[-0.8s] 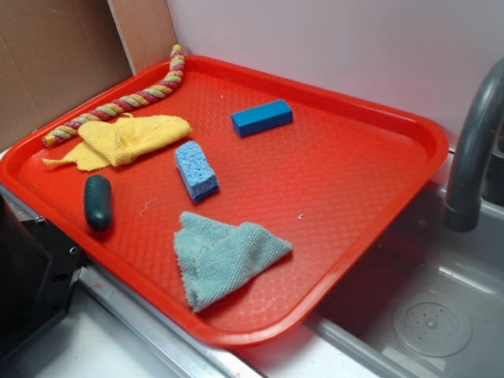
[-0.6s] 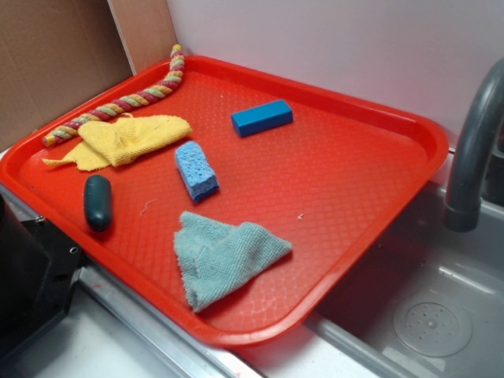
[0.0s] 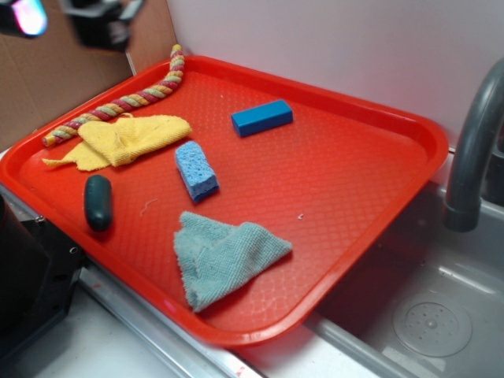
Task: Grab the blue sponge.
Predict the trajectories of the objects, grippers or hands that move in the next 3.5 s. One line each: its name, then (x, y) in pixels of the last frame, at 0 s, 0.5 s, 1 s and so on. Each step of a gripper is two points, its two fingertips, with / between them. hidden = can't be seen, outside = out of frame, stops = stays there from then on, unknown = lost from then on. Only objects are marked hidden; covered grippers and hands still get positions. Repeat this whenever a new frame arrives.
blue sponge: (196, 171) (196, 171) (196, 171) (194, 171) (216, 162) (195, 91) hidden (161, 0)
robot's right gripper: (43, 40)/(109, 50) (135, 125)/(203, 110) (163, 142)/(224, 126) (167, 176)/(227, 164) (207, 167)/(249, 162) (202, 57)/(235, 58) outside (202, 8)/(240, 4)

